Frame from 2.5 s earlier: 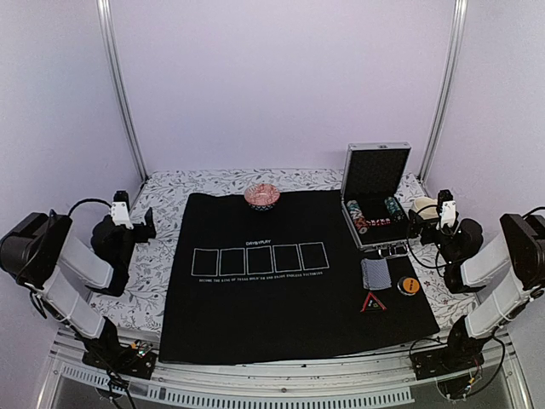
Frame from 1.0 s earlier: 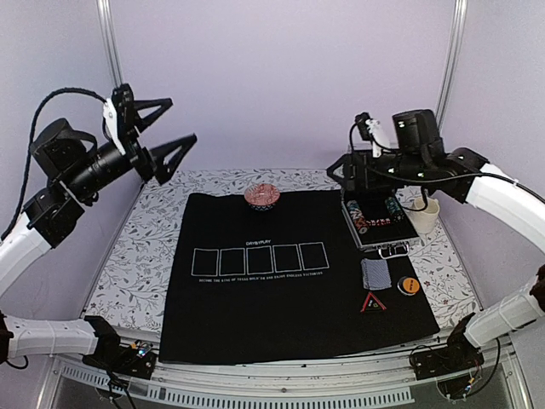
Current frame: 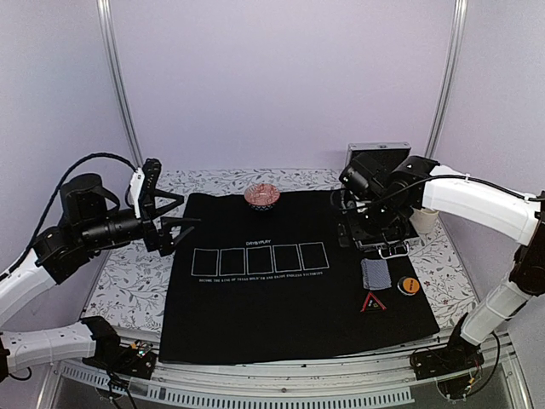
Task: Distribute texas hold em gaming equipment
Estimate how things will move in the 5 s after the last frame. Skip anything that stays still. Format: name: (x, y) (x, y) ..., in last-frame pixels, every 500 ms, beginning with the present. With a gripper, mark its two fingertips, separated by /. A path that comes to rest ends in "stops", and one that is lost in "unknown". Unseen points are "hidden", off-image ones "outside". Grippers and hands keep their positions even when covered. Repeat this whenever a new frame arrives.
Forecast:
left gripper: (201, 222)/(184, 199) (200, 224)/(176, 207) (195, 226)/(169, 209) (193, 226)/(168, 209) (194, 226)/(168, 209) (195, 228)/(170, 211) (196, 230)/(170, 212) (196, 230)/(170, 213) stops
right gripper: (343, 246)/(362, 239) (366, 253)/(392, 249) (367, 267)/(395, 265) (363, 256)/(382, 253) (370, 256)/(389, 254) (390, 267)/(414, 271) (400, 274)/(425, 282) (400, 276)/(425, 283) (400, 275)/(424, 282) (399, 274)/(422, 280) (397, 268)/(417, 272)

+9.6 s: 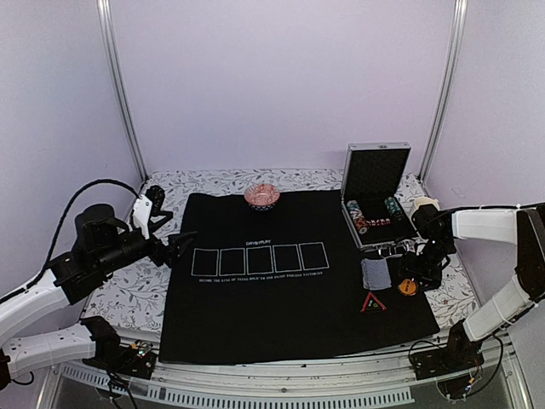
orange big blind button: (408, 287) (409, 287) (409, 287) (409, 287) (408, 287) (407, 287) (408, 287) (408, 285) (405, 281) (374, 307) (368, 304)
right gripper: (400, 281)/(419, 290) (401, 281)/(422, 289) (399, 281)/(419, 287) (399, 282)/(419, 288) (398, 283)/(418, 288) (398, 284)/(417, 288) (399, 284)/(417, 288) (399, 281)/(417, 284) (396, 277)/(414, 280) (366, 302)/(384, 305) (359, 299)/(380, 301)

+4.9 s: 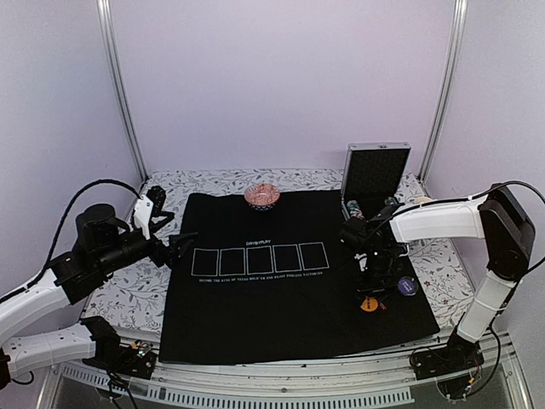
purple small blind button: (407, 286) (407, 286) (407, 286) (406, 286) (407, 287) (406, 288) (409, 291) (409, 292) (409, 295) (409, 298) (409, 301)
right gripper: (360, 299)/(379, 301) (363, 295)/(388, 298) (393, 280)/(419, 288) (396, 282)/(417, 287) (397, 284)/(417, 288) (397, 285)/(416, 289) (399, 287)/(419, 290) (399, 288)/(419, 291) (400, 290)/(418, 294) (400, 292)/(418, 296) (401, 295)/(417, 298)

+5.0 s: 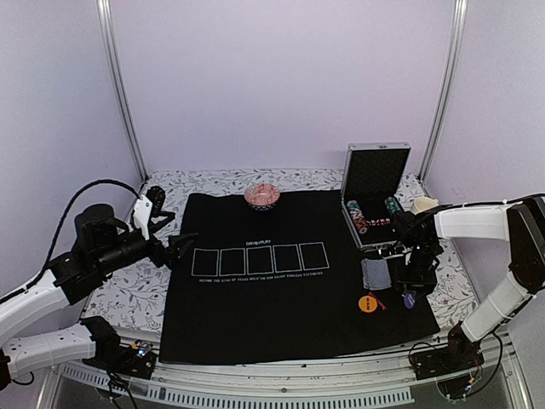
purple small blind button: (409, 301) (405, 303) (405, 304) (394, 302) (375, 298) (374, 303) (370, 300) stops
right gripper: (401, 295)/(416, 298) (398, 297)/(415, 301) (397, 297)/(414, 302) (386, 295)/(403, 299) (367, 292)/(384, 294) (365, 298)/(384, 299) (358, 295)/(382, 297) (378, 275)/(408, 279) (396, 284)/(425, 292) (398, 289)/(421, 293) (400, 282)/(421, 285)

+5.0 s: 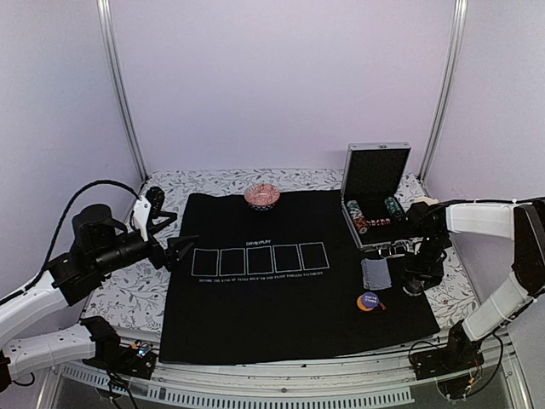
clear round dealer button: (413, 287) (353, 232) (297, 283) (268, 313) stops
left gripper: (198, 236)/(177, 215) (198, 236)/(177, 215) (197, 234)/(175, 214) (197, 233)/(175, 213) (197, 234)/(175, 213) (200, 237)/(178, 216) (240, 246)/(230, 233) (316, 273)/(312, 267) (347, 290)/(338, 280) (364, 292)/(353, 284) (365, 297)/(360, 287)
right gripper: (403, 285)/(424, 288) (345, 229)/(362, 232) (287, 280)/(307, 283) (253, 307)/(279, 310) (291, 292)/(316, 288) (347, 292)/(365, 285) (368, 300)/(383, 297) stops

